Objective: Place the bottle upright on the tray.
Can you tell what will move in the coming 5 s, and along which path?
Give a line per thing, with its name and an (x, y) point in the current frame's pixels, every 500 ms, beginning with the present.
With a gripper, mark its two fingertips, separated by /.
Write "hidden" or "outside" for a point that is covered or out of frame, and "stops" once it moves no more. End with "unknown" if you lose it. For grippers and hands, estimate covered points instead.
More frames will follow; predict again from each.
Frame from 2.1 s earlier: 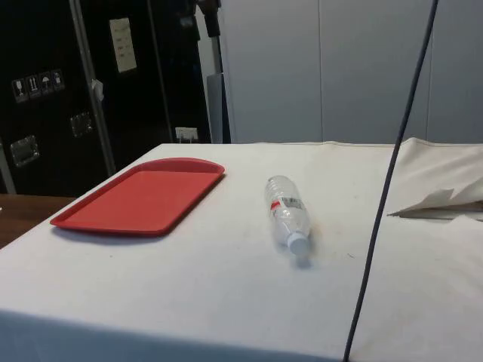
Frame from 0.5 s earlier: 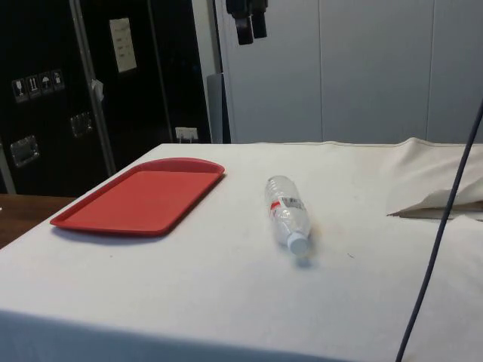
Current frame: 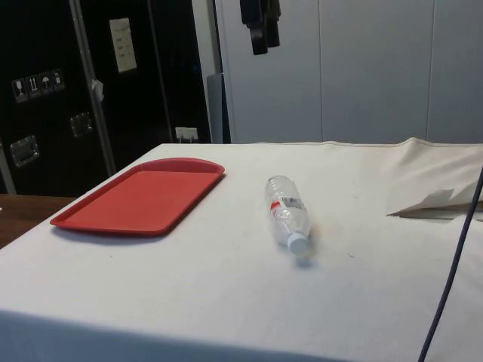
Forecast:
black two-finger gripper: (260, 53)/(273, 46) (275, 68)/(286, 60) (290, 84)/(300, 74) (302, 105)/(311, 92) (307, 127)/(316, 113) (301, 146)/(310, 131) (296, 158)/(304, 141) (295, 161)/(303, 143) (297, 162)/(300, 145) (299, 165)/(298, 148) (299, 168)/(293, 151)

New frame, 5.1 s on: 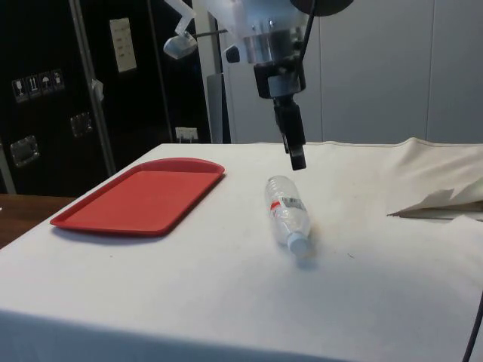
black two-finger gripper: (299, 168)/(292, 152) (290, 169)/(281, 152) (284, 173)/(272, 155) (280, 179)/(265, 161) (284, 179)/(263, 161) (290, 180)/(264, 164) (296, 180)/(264, 165) (301, 178)/(263, 165) (304, 177)/(262, 166) (307, 176)/(261, 167) (310, 175)/(261, 169)

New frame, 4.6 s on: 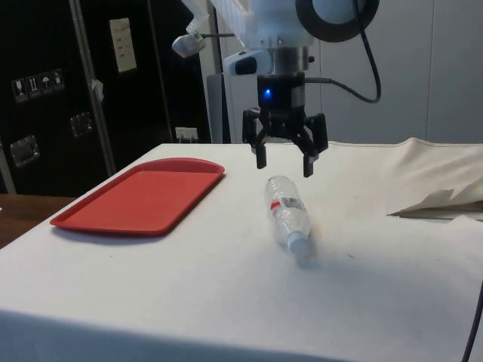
black two-finger gripper: (308, 176)/(261, 167) (310, 175)/(261, 169) (312, 174)/(261, 171) (314, 173)/(261, 173) (317, 173)/(262, 175) (318, 173)/(264, 177) (318, 172)/(265, 179) (319, 171)/(266, 179) (318, 172)/(266, 180) (317, 173)/(265, 181) (311, 175)/(258, 183)

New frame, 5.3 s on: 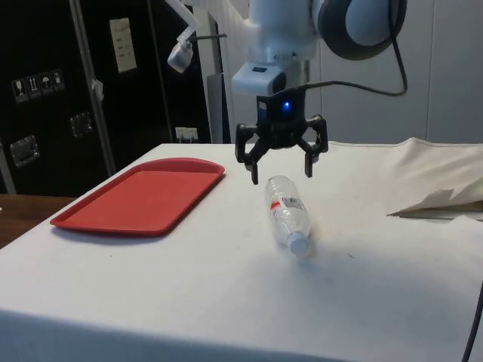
black two-finger gripper: (309, 176)/(255, 183) (310, 179)/(256, 187) (309, 181)/(256, 189) (307, 182)/(256, 190) (306, 181)/(255, 189) (305, 180)/(254, 188) (306, 181)/(255, 189) (307, 184)/(257, 190) (308, 198)/(257, 204) (306, 207)/(256, 213) (307, 204)/(258, 211)

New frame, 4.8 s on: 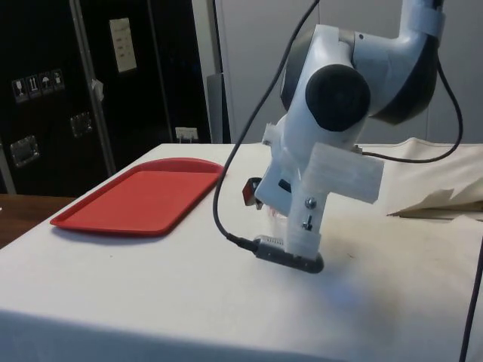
clear plastic water bottle: (288, 211) (288, 211) (288, 211) (285, 211) (282, 211) (279, 210) (273, 196) (264, 177) (254, 161) (243, 146) (232, 131)
black two-finger gripper: (308, 202)/(259, 209) (306, 207)/(257, 214) (309, 212)/(260, 219) (304, 212)/(262, 218) (299, 213)/(264, 217) (295, 211)/(262, 216) (289, 197)/(257, 200) (281, 178)/(248, 178) (270, 162)/(238, 160) (259, 145)/(226, 144) (248, 130)/(215, 129)

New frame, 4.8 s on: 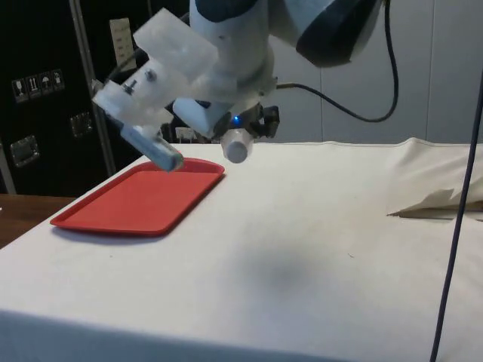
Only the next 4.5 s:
clear plastic water bottle: (236, 137) (226, 123) (216, 112) (208, 111) (192, 111) (175, 113) (162, 117) (149, 125) (137, 135) (124, 145)
black two-finger gripper: (253, 136)/(220, 135) (242, 122)/(209, 121) (232, 112)/(199, 110) (225, 113)/(192, 110) (207, 115)/(176, 110) (189, 116)/(159, 111) (176, 122)/(147, 115) (162, 129)/(135, 122) (149, 139)/(123, 132) (135, 148)/(111, 141)

